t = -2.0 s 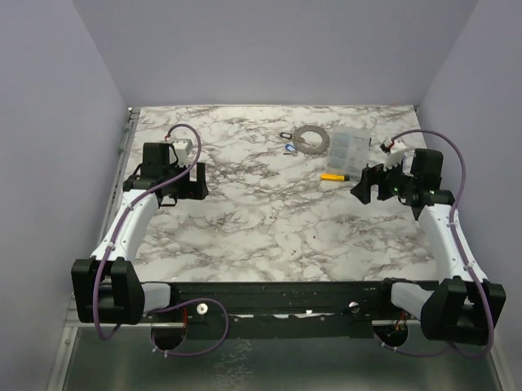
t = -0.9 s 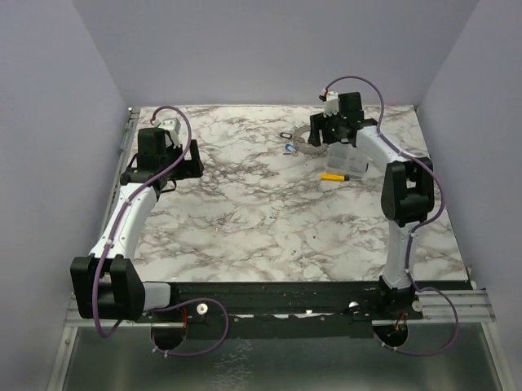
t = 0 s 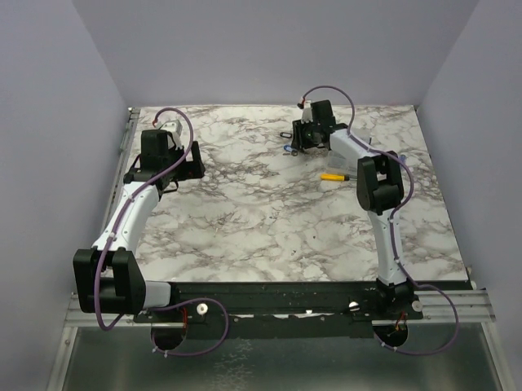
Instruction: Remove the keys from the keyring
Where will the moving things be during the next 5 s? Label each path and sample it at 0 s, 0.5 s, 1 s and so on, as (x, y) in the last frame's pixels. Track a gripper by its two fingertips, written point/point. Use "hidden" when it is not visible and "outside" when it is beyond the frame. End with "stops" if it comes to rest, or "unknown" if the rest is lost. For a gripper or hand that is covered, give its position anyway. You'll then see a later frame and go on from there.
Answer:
flat metal keyring disc with tagged keys: (310, 140) (308, 143) (283, 170) (266, 191) (260, 200) (259, 200) (259, 182) (255, 174) (256, 171) (253, 165) (258, 161)
robot's left gripper: (177, 171)/(204, 168) (178, 171)/(204, 168) (195, 177)/(215, 172) (224, 199)/(235, 185) (247, 201)/(253, 191) (252, 193)/(252, 192) (249, 172)/(250, 171) (243, 163)/(244, 164) (244, 168)/(245, 170) (242, 165)/(243, 168) (243, 149)/(244, 151)
robot's right gripper: (290, 147)/(298, 145) (292, 151)/(292, 151) (279, 180)/(279, 180) (267, 202)/(267, 202) (260, 211)/(260, 210) (263, 215)/(263, 215) (261, 206)/(269, 181) (290, 170)/(303, 146) (282, 184)/(288, 159) (281, 187)/(282, 160) (295, 175)/(305, 148)

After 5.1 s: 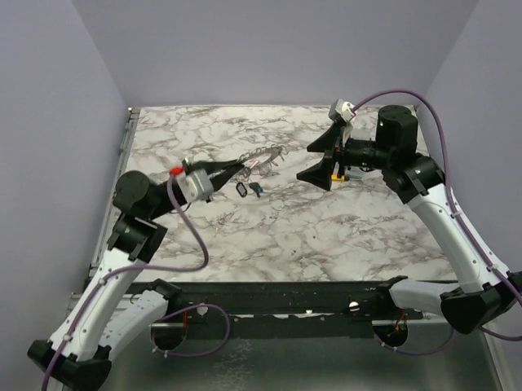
flat metal keyring disc with tagged keys: (259, 160) (250, 158) (267, 166) (275, 174) (279, 173) (281, 172) (280, 172) (281, 168) stops
robot's left gripper: (241, 159)/(242, 161) (237, 160)/(238, 162) (254, 160)/(255, 162) (263, 164)/(264, 166) (266, 162)/(267, 163) (269, 160)/(270, 161) (241, 148)/(252, 158) (238, 180)/(246, 192) (257, 188)/(264, 208) (259, 184)/(267, 199) (264, 190)/(265, 193)
robot's right gripper: (296, 175)/(306, 149) (295, 180)/(303, 153) (293, 175)/(300, 148) (290, 180)/(290, 165) (287, 181)/(286, 177) (289, 177)/(288, 177) (288, 177)/(288, 176) (290, 173)/(289, 172) stops

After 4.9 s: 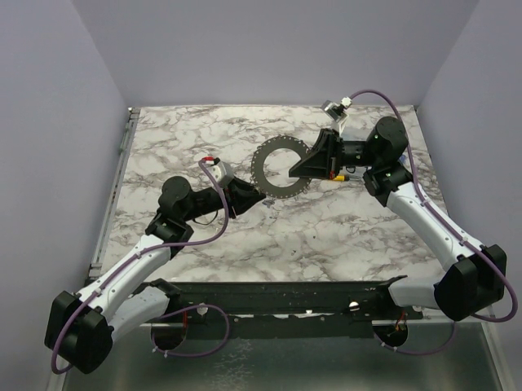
flat metal keyring disc with tagged keys: (282, 167) (288, 158) (286, 169) (286, 183) (261, 191) (257, 193) (269, 198) (257, 218) (259, 234) (271, 221) (276, 214)
robot's left gripper: (263, 188)/(266, 194) (259, 194)/(260, 195) (257, 183)/(257, 184) (256, 181)/(256, 182) (258, 171)/(258, 173) (261, 177)/(261, 178) (260, 179)/(260, 180) (260, 182)/(259, 182) (265, 189)/(264, 189) (270, 187)/(269, 188) (274, 179)/(273, 179)
robot's right gripper: (290, 171)/(289, 171) (294, 163)/(294, 163) (292, 172)/(292, 172) (292, 191)/(293, 188) (296, 196)/(298, 188) (302, 188)/(302, 173) (305, 190)/(304, 174) (306, 188)/(305, 172) (305, 187)/(305, 172) (302, 188)/(302, 175) (297, 193)/(297, 179)

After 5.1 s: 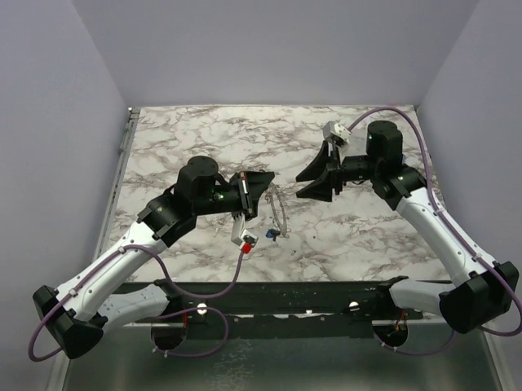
flat metal keyring disc with tagged keys: (277, 213) (270, 213) (266, 208) (267, 210) (267, 209) (269, 210) (269, 214) (267, 217) (264, 215) (262, 212) (267, 215)
robot's left gripper: (274, 177)/(273, 177) (273, 169)/(273, 170) (274, 167)/(273, 168) (273, 169)/(272, 169) (272, 169)/(271, 169) (271, 168)/(271, 168) (264, 171)/(263, 172) (260, 180)/(260, 180) (260, 180)/(259, 181) (260, 177)/(259, 178) (263, 171)/(262, 172)
robot's right gripper: (296, 194)/(295, 179) (290, 198)/(290, 182) (274, 201)/(274, 185) (270, 195)/(269, 186) (269, 194)/(269, 187) (269, 191)/(269, 191) (270, 190)/(270, 190) (271, 192)/(271, 192) (271, 194)/(271, 193) stops

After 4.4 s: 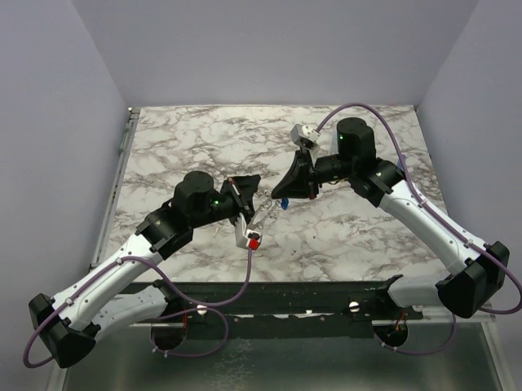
flat metal keyring disc with tagged keys: (261, 212) (266, 214) (270, 216) (273, 215) (274, 212) (275, 212) (276, 212) (256, 219) (263, 217) (264, 223) (272, 224)
robot's left gripper: (259, 178)/(259, 179) (261, 171)/(261, 172) (273, 180)/(272, 181) (270, 175)/(269, 177) (266, 179)/(266, 180) (260, 187)/(260, 189) (257, 199)/(257, 200) (248, 209)/(248, 210) (247, 210)/(247, 211) (252, 213)/(252, 214) (255, 216)/(255, 217)
robot's right gripper: (271, 195)/(271, 194) (273, 197)/(273, 197) (272, 198)/(272, 198) (280, 195)/(279, 182) (291, 187)/(295, 161) (294, 195)/(301, 174) (292, 205)/(297, 191) (293, 199)/(298, 186) (291, 202)/(295, 190) (287, 205)/(289, 189) (287, 209)/(287, 193)

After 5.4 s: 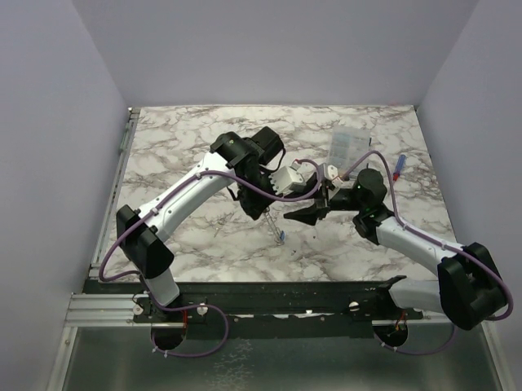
flat metal keyring disc with tagged keys: (273, 225) (269, 224) (264, 227) (266, 225) (278, 230) (287, 233) (284, 233) (272, 233) (267, 225) (264, 227) (272, 232)
robot's left gripper: (257, 218)/(257, 219) (260, 217)/(260, 218) (261, 217)/(261, 218) (257, 210)/(257, 211) (257, 210)/(257, 211) (260, 208)/(259, 209) (260, 207)/(259, 209) (256, 209)/(255, 210) (237, 207)/(237, 209) (247, 201)/(246, 202) (253, 205)/(253, 206)
robot's right gripper: (284, 215)/(283, 199) (277, 223)/(275, 206) (277, 222)/(274, 203) (281, 220)/(278, 202) (280, 217)/(277, 202) (278, 219)/(276, 204) (275, 224)/(272, 213) (273, 216)/(273, 216) (277, 212)/(277, 212) (278, 216)/(276, 205) (276, 220)/(273, 204)

